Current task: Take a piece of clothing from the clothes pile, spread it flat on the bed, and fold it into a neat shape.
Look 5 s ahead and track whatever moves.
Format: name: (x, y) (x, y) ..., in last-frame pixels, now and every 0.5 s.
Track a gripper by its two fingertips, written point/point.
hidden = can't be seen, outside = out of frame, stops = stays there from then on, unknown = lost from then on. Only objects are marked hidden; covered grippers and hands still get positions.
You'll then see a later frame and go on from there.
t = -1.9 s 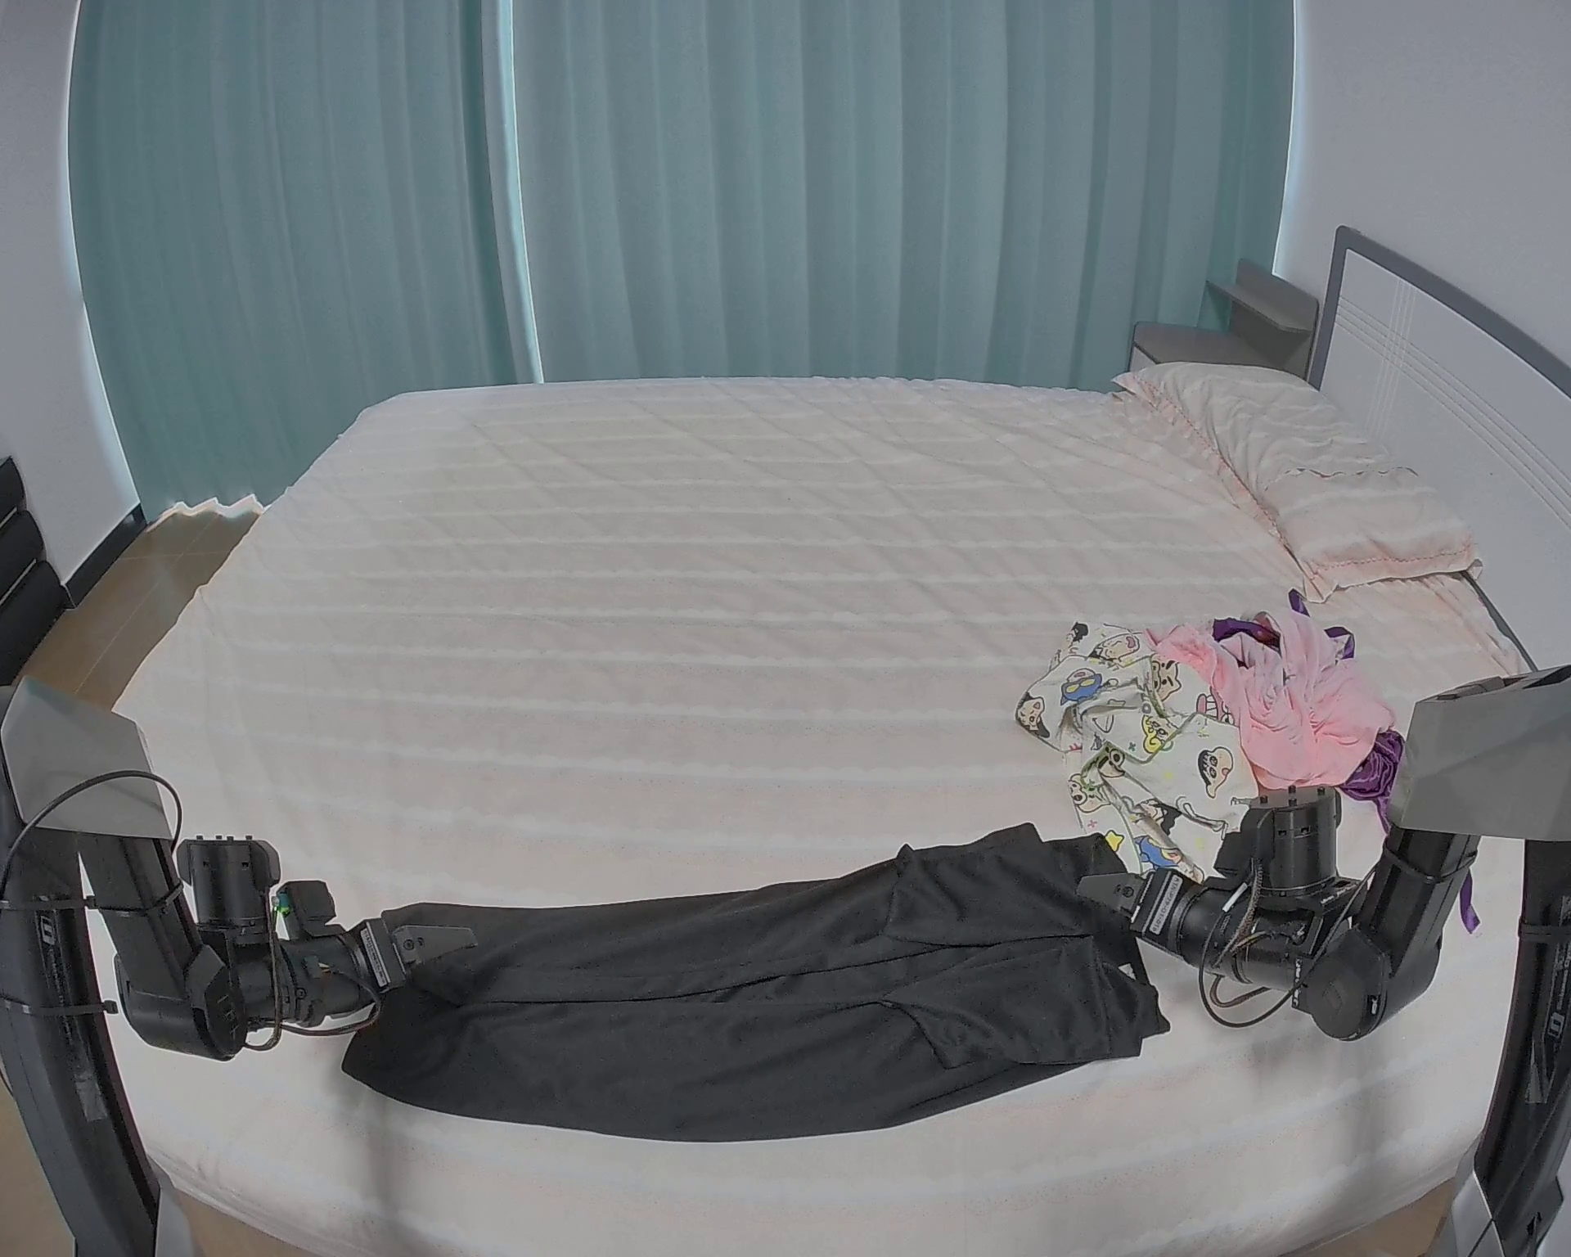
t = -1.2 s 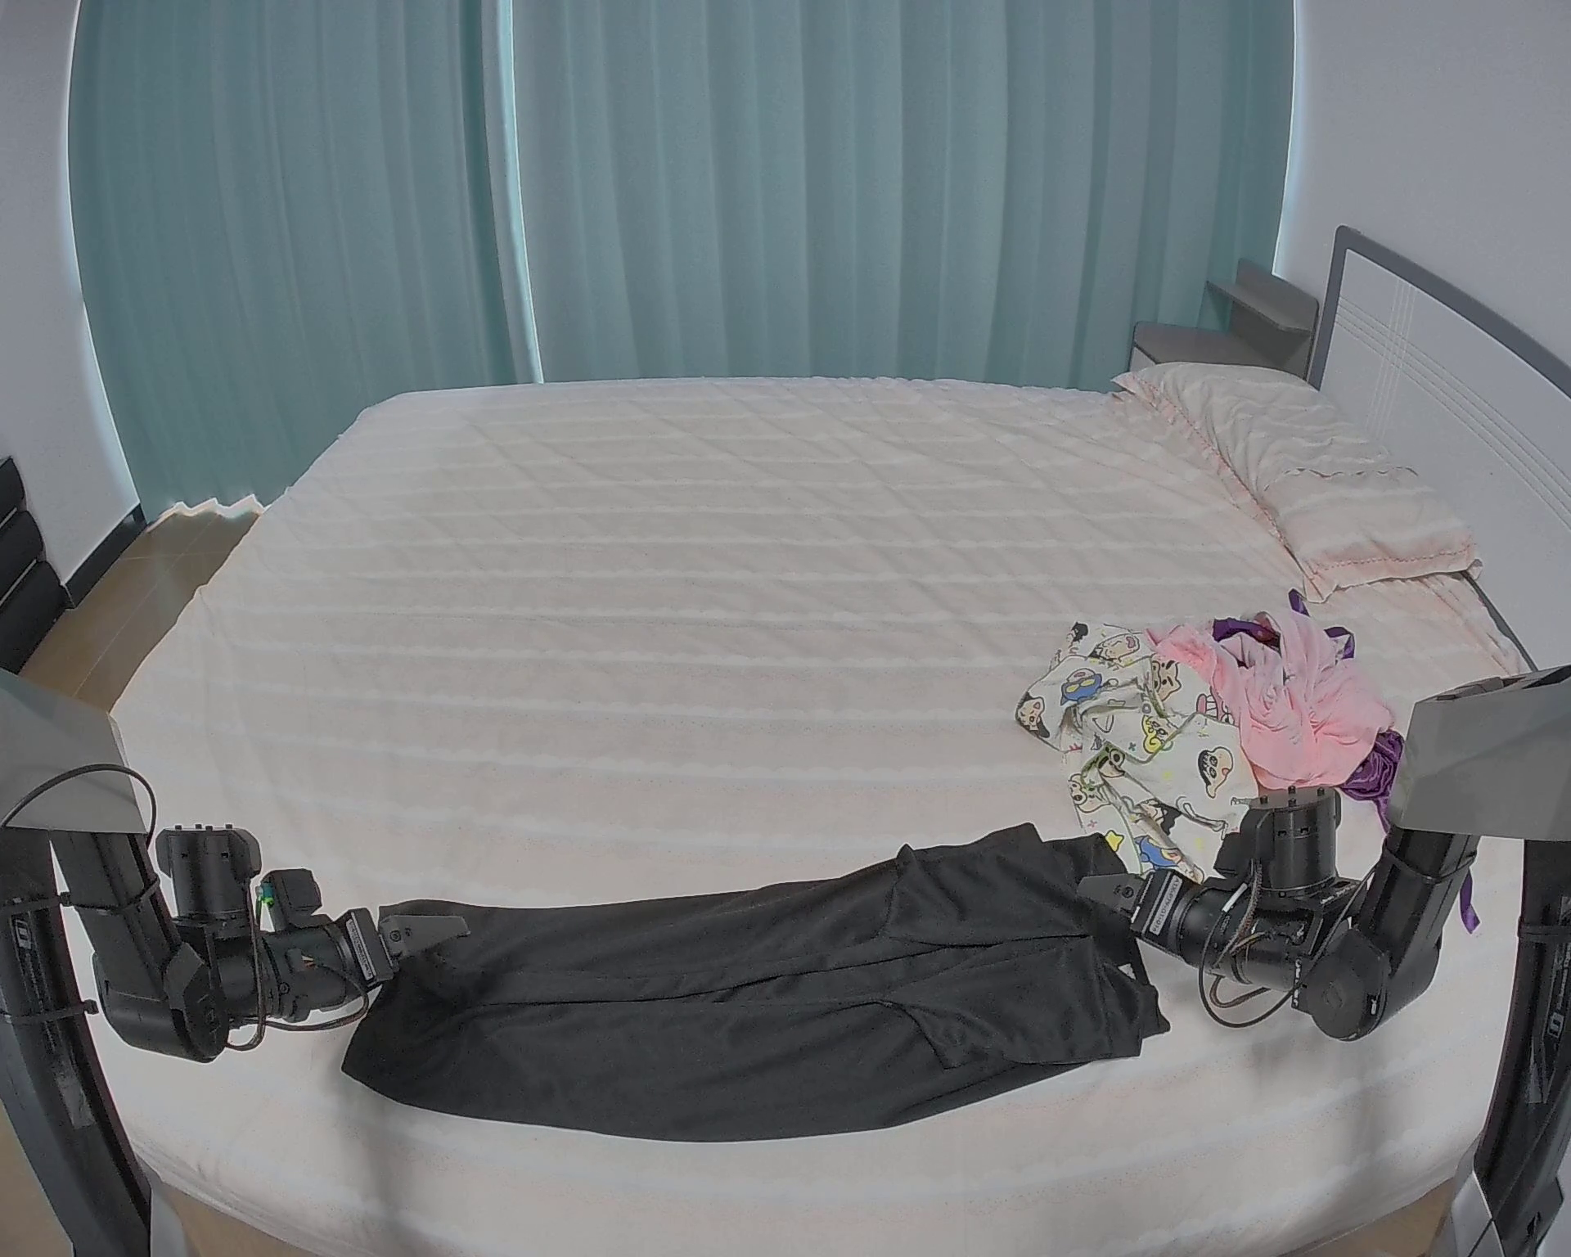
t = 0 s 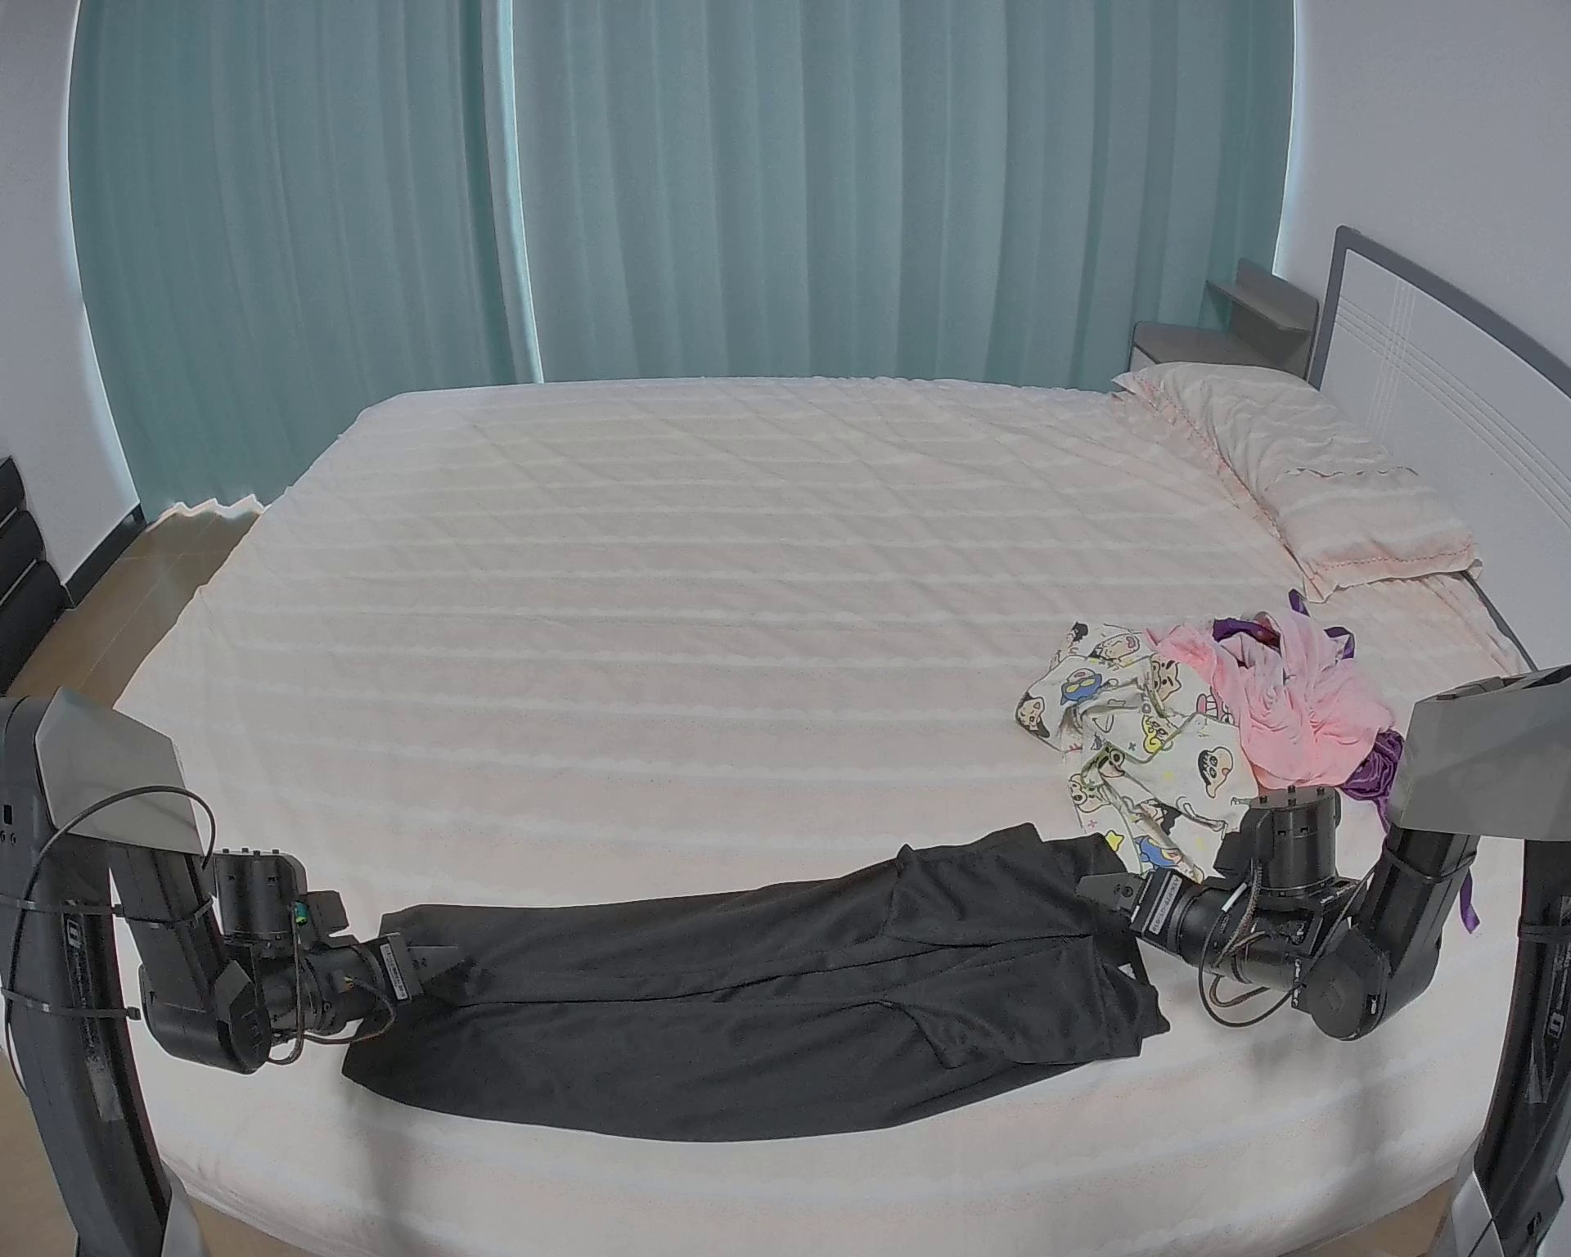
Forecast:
black pants: (781, 994) (773, 994) (707, 992) (583, 977) (516, 969) (538, 972) (577, 977) (582, 980) (542, 987) (527, 986) (516, 985)
robot's left gripper: (406, 969)/(458, 953) (394, 954)/(402, 952) (317, 922)/(324, 918) (216, 861)/(222, 855) (140, 801)/(145, 793) (250, 812)/(256, 805) (388, 833)/(396, 825) (435, 847)/(444, 840) (462, 868)/(472, 862) (501, 885)/(511, 879) (559, 904)/(569, 898)

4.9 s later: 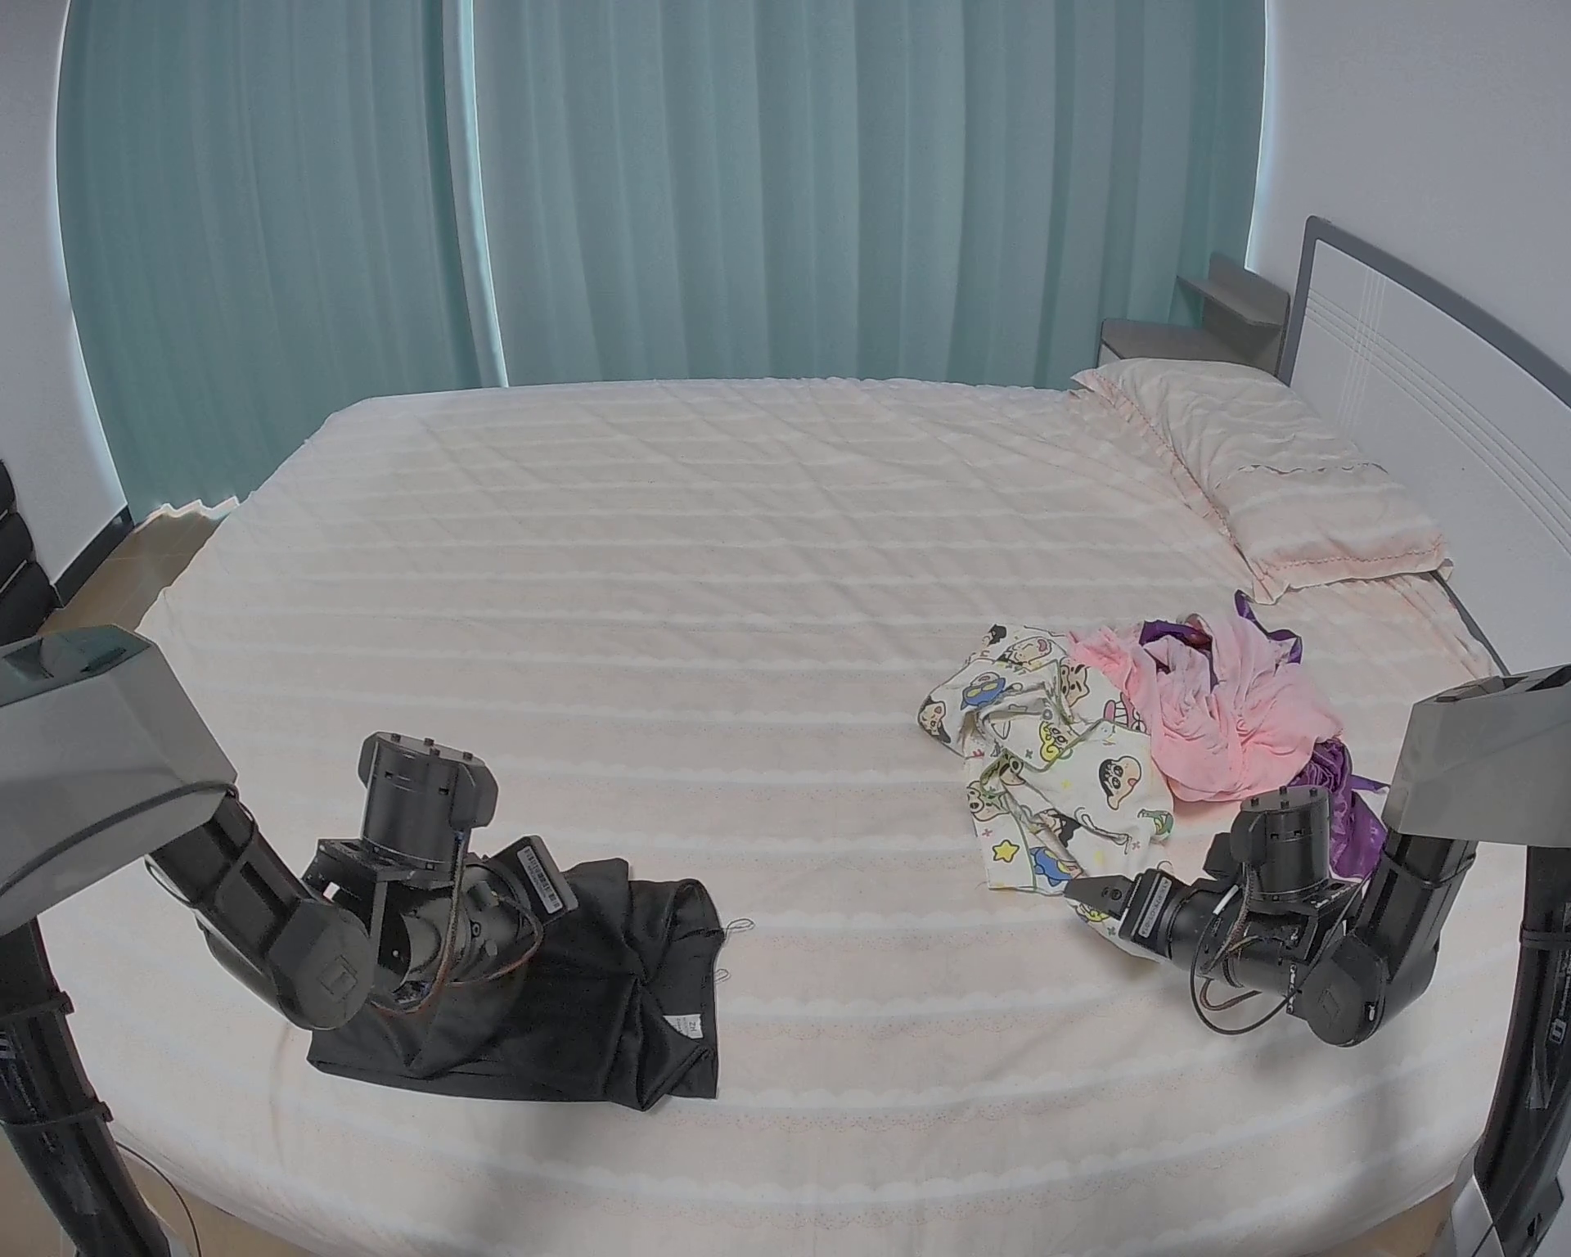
black pants: (515, 984) (518, 987) (520, 987) (520, 987) (523, 972) (526, 953) (530, 934) (586, 933) (655, 935) (682, 953) (682, 955)
robot's left gripper: (541, 895)/(551, 890) (581, 953)/(679, 895) (597, 921)/(687, 840) (596, 901)/(679, 812) (573, 908)/(655, 818) (569, 919)/(651, 830) (567, 918)/(649, 830) (555, 918)/(635, 829) (537, 906)/(612, 815) stops
robot's right gripper: (1071, 885)/(1146, 925) (1063, 891)/(1139, 930) (1027, 894)/(1107, 928) (1001, 899)/(1084, 931) (966, 908)/(1051, 939) (954, 917)/(1040, 946) (944, 918)/(1031, 946) (903, 924)/(992, 952) (822, 967)/(917, 986) (767, 1022)/(867, 1022) (808, 1037)/(823, 1035)

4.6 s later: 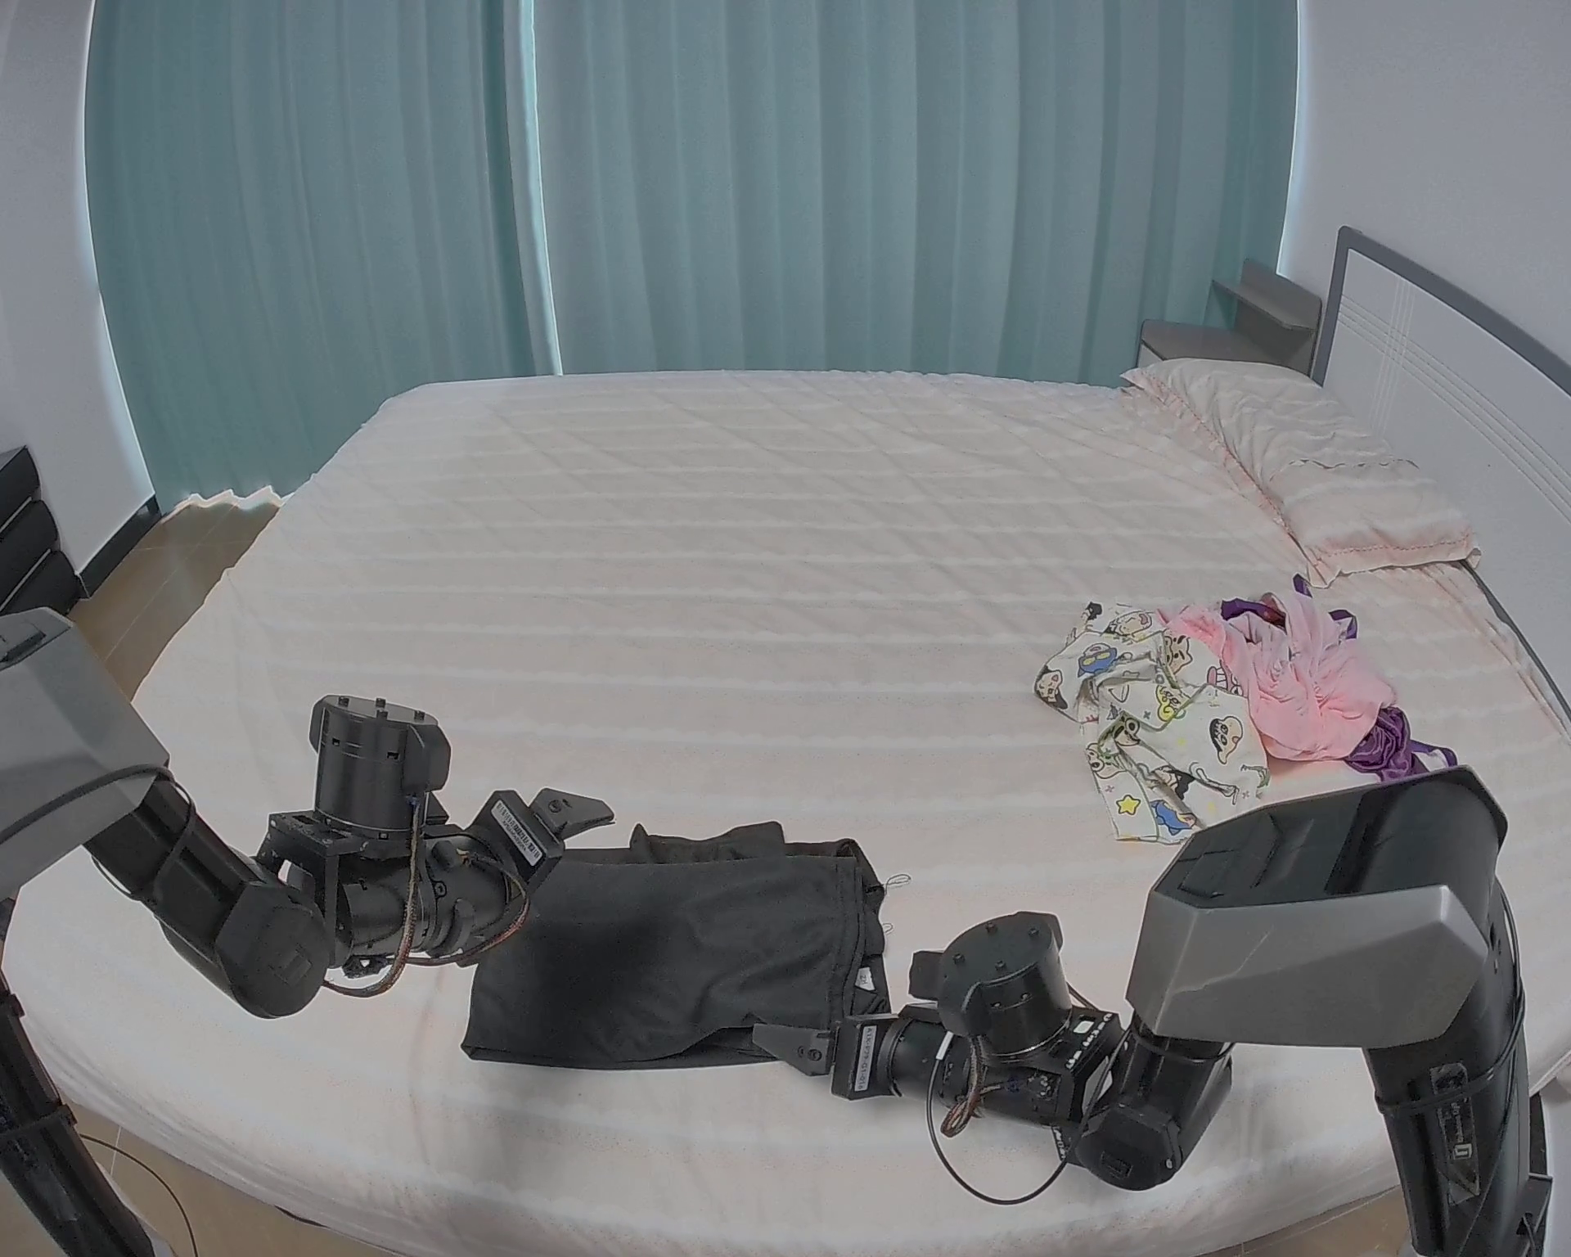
robot's right gripper: (761, 1024)/(861, 1021) (819, 1040)/(826, 1039) (865, 1040)/(871, 1039) (830, 1017)/(929, 999) (836, 877)/(927, 889) (779, 852)/(870, 873) (785, 852)/(874, 874) (841, 847)/(847, 848) (854, 824)/(859, 826) (857, 825)/(863, 827) (838, 815)/(909, 838)

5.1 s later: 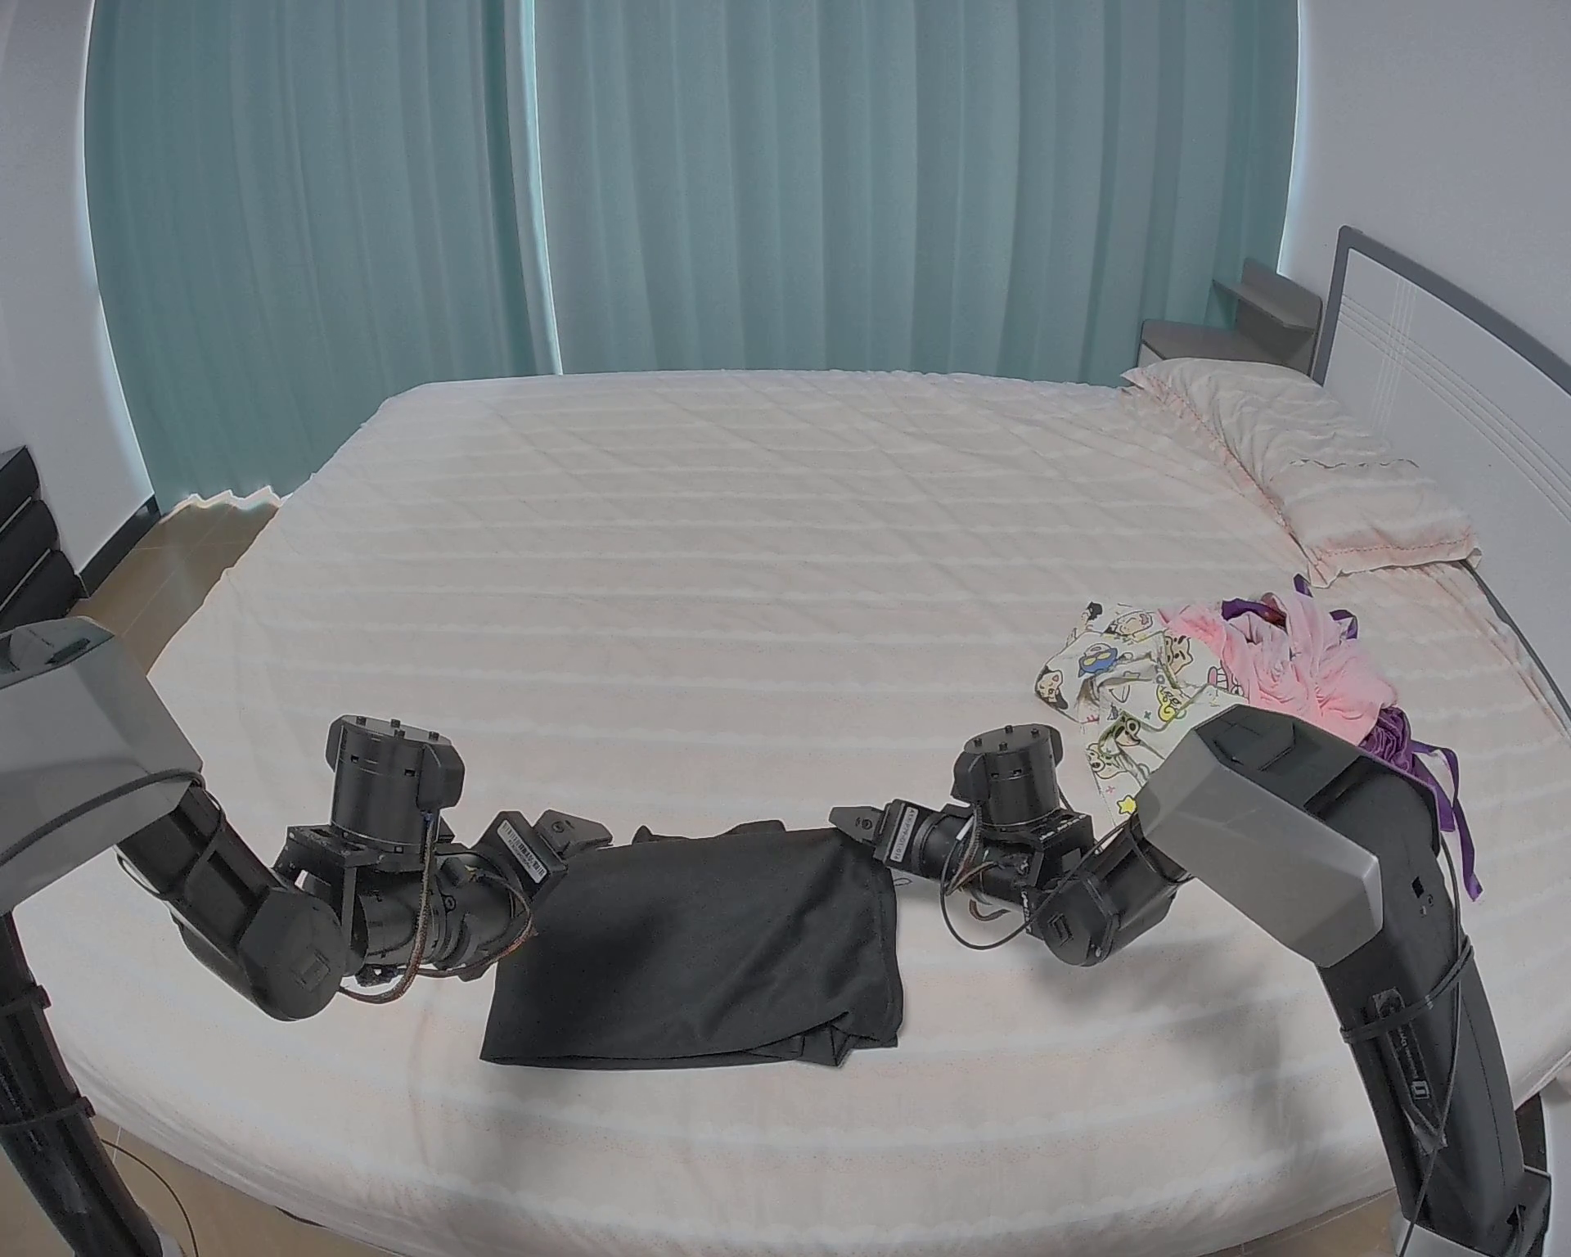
robot's left gripper: (530, 926)/(604, 838) (529, 926)/(604, 838) (530, 926)/(604, 838) (531, 926)/(605, 839) (531, 927)/(605, 840) (530, 926)/(605, 838) (516, 922)/(589, 835) (473, 956)/(560, 893) (488, 950)/(571, 904) (514, 947)/(594, 910) (539, 955)/(588, 933)
robot's right gripper: (840, 811)/(923, 839) (866, 913)/(947, 930) (865, 1003)/(937, 981) (832, 1023)/(906, 996) (875, 1018)/(879, 1016) (903, 1030)/(907, 1028) (902, 1044)/(933, 1028) (940, 1018)/(1016, 993) (959, 991)/(1033, 979) (946, 1011)/(1020, 994) (944, 1013)/(1018, 996)

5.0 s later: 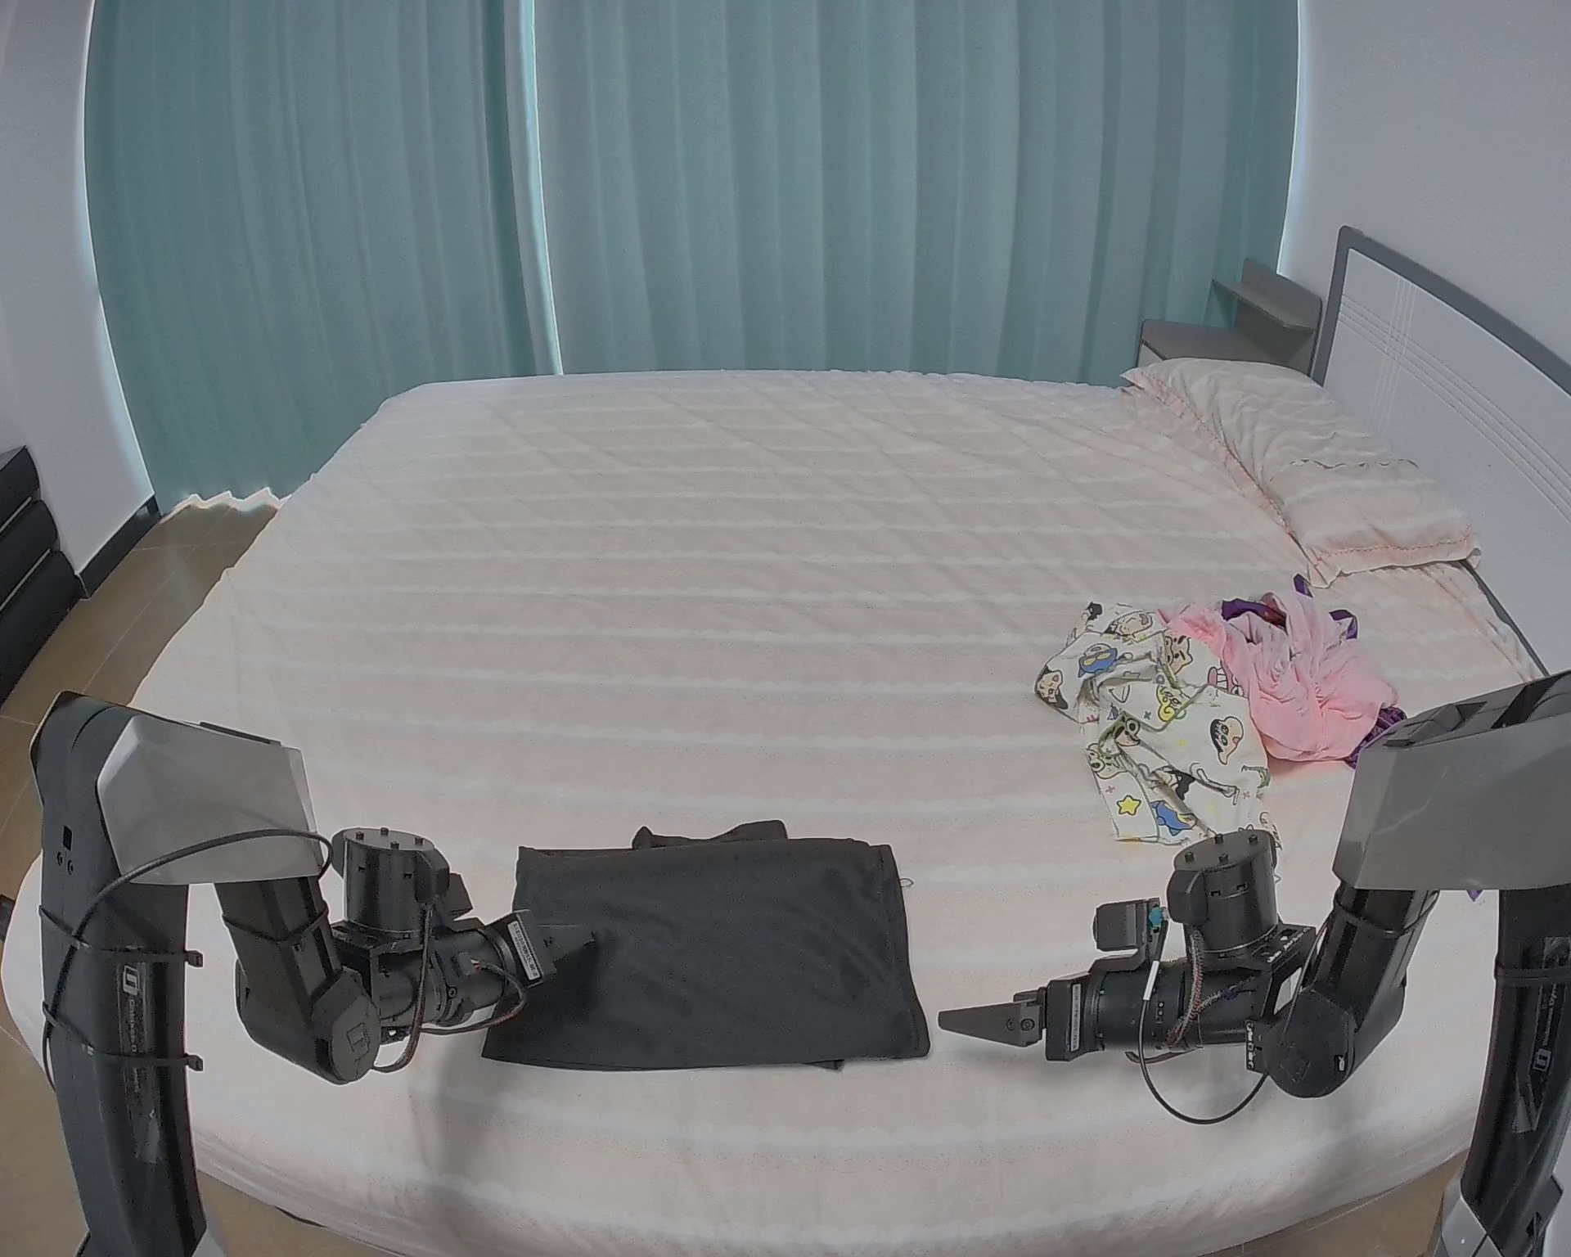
robot's left gripper: (539, 955)/(588, 933) (534, 943)/(540, 940) (517, 934)/(522, 931) (504, 929)/(509, 926) (489, 927)/(494, 924) (490, 931)/(496, 928) (462, 959)/(536, 915) (457, 926)/(523, 866) stops
robot's right gripper: (944, 1013)/(1018, 996) (945, 1014)/(1019, 997) (945, 1012)/(1018, 996) (944, 1011)/(1018, 995) (943, 1009)/(1018, 993) (940, 1009)/(1014, 992) (894, 1017)/(974, 1004) (784, 1025)/(875, 1012) (799, 1068)/(857, 1050) (862, 1067)/(868, 1065) (833, 1049)/(926, 1021)

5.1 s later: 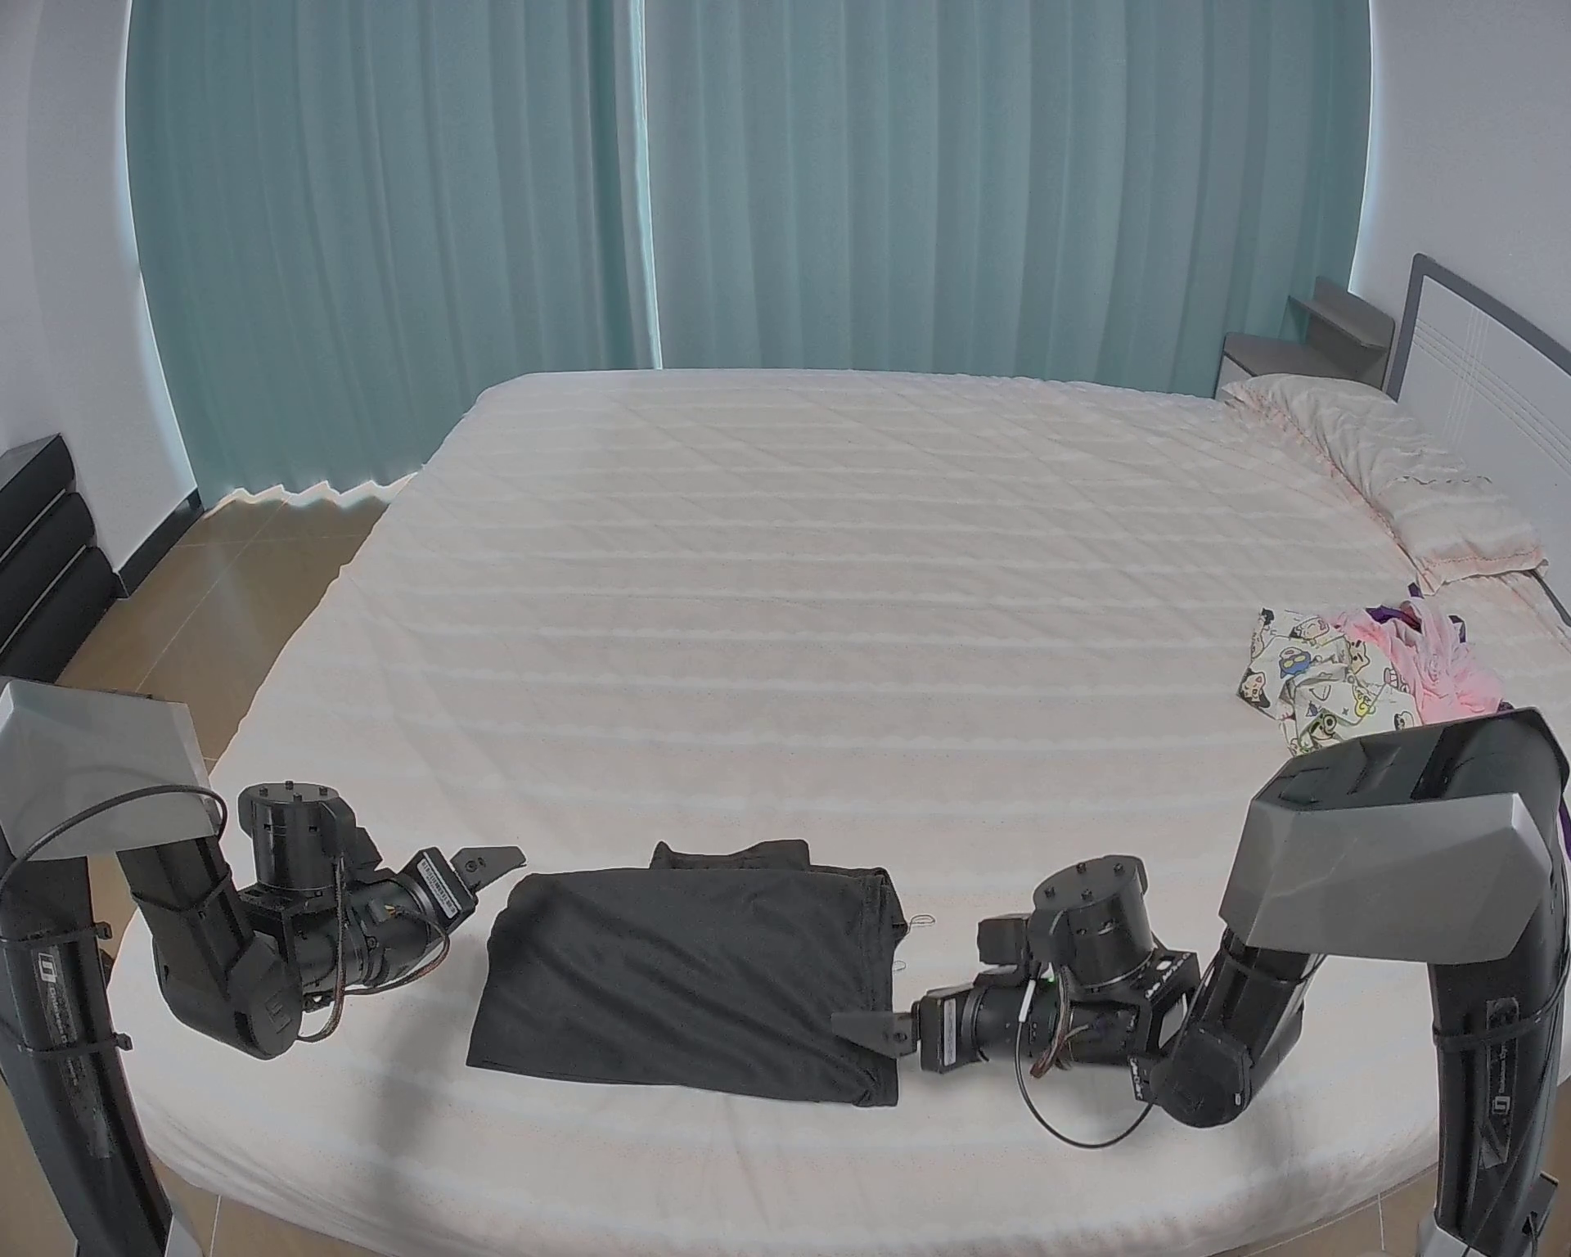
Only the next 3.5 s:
robot's left gripper: (454, 918)/(519, 857) (455, 916)/(520, 855) (454, 915)/(519, 854) (454, 915)/(519, 854) (455, 915)/(520, 855) (453, 915)/(518, 854) (426, 882)/(495, 822) (378, 858)/(463, 826)
robot's right gripper: (839, 1017)/(932, 994) (812, 878)/(904, 891) (798, 871)/(882, 885) (859, 865)/(865, 866) (870, 851)/(875, 852) (846, 828)/(932, 850) (948, 762)/(1034, 794) (1167, 727)/(1252, 757)

